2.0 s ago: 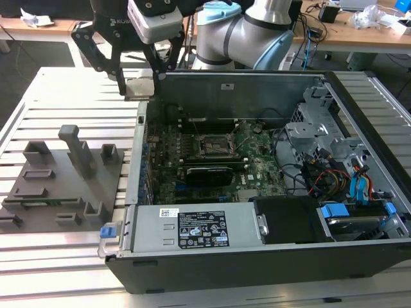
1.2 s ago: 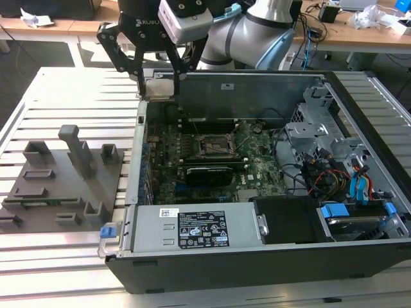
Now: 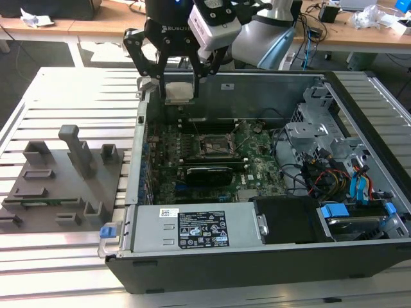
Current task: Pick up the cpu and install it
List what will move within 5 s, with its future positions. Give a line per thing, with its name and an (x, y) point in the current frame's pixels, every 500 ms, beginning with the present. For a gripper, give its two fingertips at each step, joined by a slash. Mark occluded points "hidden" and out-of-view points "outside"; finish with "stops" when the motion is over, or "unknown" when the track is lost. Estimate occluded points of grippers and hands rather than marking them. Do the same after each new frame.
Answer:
silver square CPU: (179, 93) (186, 94) (194, 95) (202, 97) (213, 100) (225, 103) (236, 106) (242, 107) stops
gripper: (192, 111)/(166, 113) (200, 112)/(174, 113) (208, 113)/(183, 114) (214, 114)/(189, 116) (221, 116)/(196, 117) (227, 117)/(203, 118) (244, 120)/(220, 121) (250, 121)/(227, 122) stops

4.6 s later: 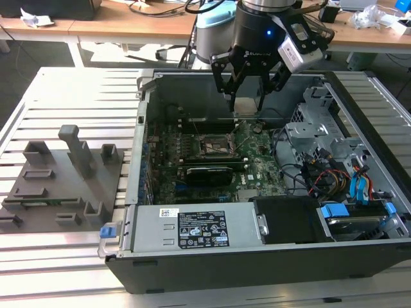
silver square CPU: (245, 108) (245, 108) (243, 108) (239, 109) (236, 109) (233, 109) (229, 107) (228, 107) (226, 109) stops
gripper: (252, 120)/(229, 121) (251, 120)/(228, 121) (249, 121)/(227, 122) (245, 121)/(223, 122) (242, 122)/(220, 123) (239, 122)/(217, 123) (236, 119)/(214, 120) (235, 119)/(214, 120) (234, 121)/(213, 122) stops

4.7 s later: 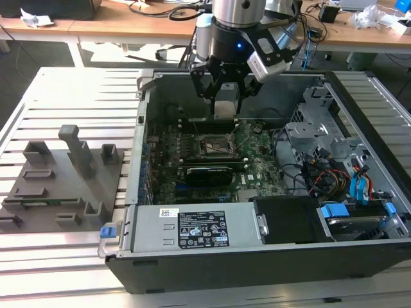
silver square CPU: (225, 110) (224, 112) (224, 114) (224, 115) (224, 116) (223, 117) (223, 118) (223, 120) (223, 122) stops
gripper: (232, 121)/(211, 122) (232, 123)/(211, 124) (231, 124)/(211, 125) (231, 125)/(210, 126) (231, 126)/(210, 128) (231, 128)/(210, 129) (231, 129)/(210, 130) (230, 130)/(210, 131) (230, 131)/(210, 132) stops

